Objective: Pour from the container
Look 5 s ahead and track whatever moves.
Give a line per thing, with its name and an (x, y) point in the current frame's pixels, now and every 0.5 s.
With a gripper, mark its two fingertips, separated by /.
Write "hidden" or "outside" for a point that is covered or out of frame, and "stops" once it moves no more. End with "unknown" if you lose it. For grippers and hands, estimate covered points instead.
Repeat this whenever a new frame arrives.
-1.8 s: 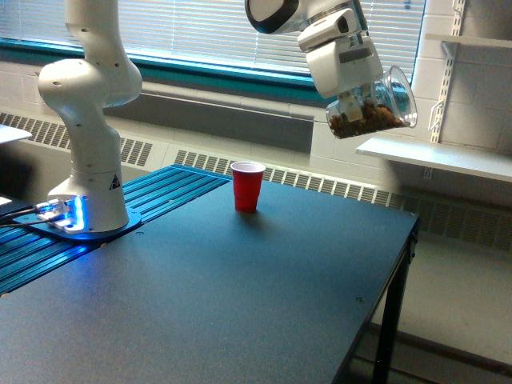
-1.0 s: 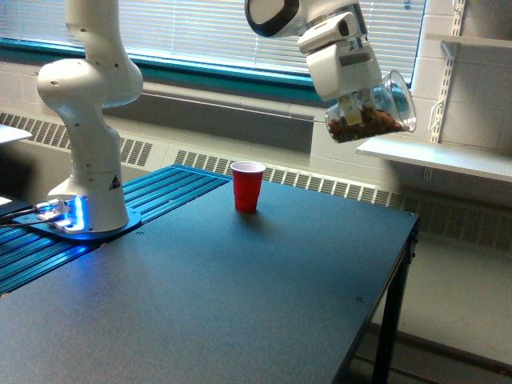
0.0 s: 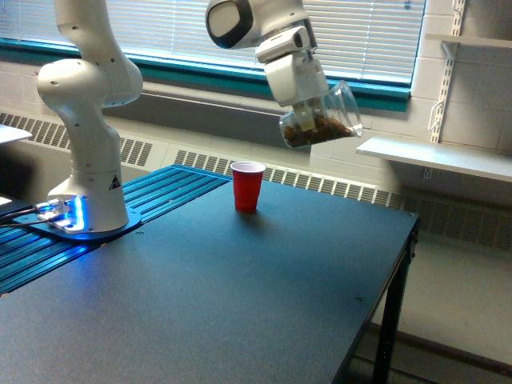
clear plastic container: (322, 118) (310, 115) (300, 112) (305, 109) (304, 109) (285, 108) (269, 107) (261, 105) (254, 104) (250, 102) (249, 100)
brown nuts: (316, 132) (306, 128) (298, 124) (303, 121) (301, 122) (283, 121) (266, 120) (258, 118) (251, 116) (246, 114) (246, 112)
gripper: (313, 127)/(315, 126) (302, 122)/(302, 122) (294, 120)/(294, 120) (299, 118)/(298, 118) (300, 116)/(299, 117) (281, 118)/(279, 118) (263, 117)/(262, 118) (256, 113)/(255, 114) (251, 112)/(249, 112) (248, 109)/(246, 109) (248, 107)/(246, 107)

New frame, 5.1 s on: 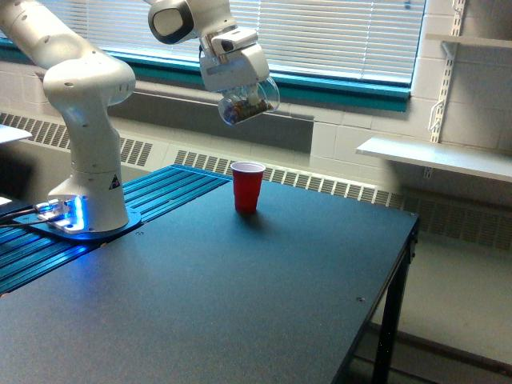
clear plastic container: (249, 100) (246, 100) (242, 111) (241, 113) (239, 113) (235, 117) (232, 122) (230, 127) (228, 132) (228, 136) (230, 137)
brown nuts: (246, 111) (241, 111) (236, 122) (236, 123) (234, 122) (230, 126) (226, 132) (224, 137) (222, 142) (225, 154) (232, 176)
gripper: (248, 106)/(246, 107) (245, 106)/(242, 106) (241, 117)/(238, 117) (242, 123)/(239, 123) (239, 118)/(237, 118) (234, 121)/(232, 121) (231, 128)/(229, 128) (229, 133)/(226, 133) (227, 136)/(224, 136) (226, 141)/(223, 142) (231, 141)/(228, 141)

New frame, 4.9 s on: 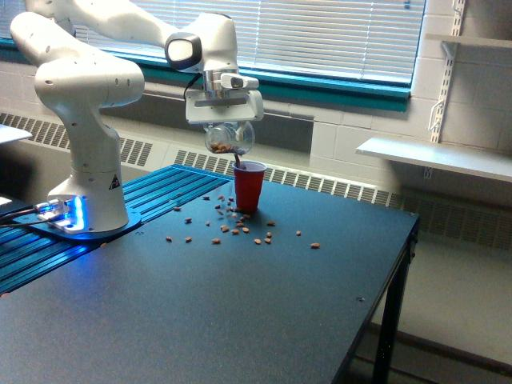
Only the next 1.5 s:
clear plastic container: (230, 137) (234, 136) (238, 135) (241, 134)
brown nuts: (231, 172) (233, 190) (235, 207) (236, 222)
gripper: (230, 141)/(227, 141) (234, 141)/(231, 141) (238, 140)/(235, 140) (240, 138)/(237, 138)

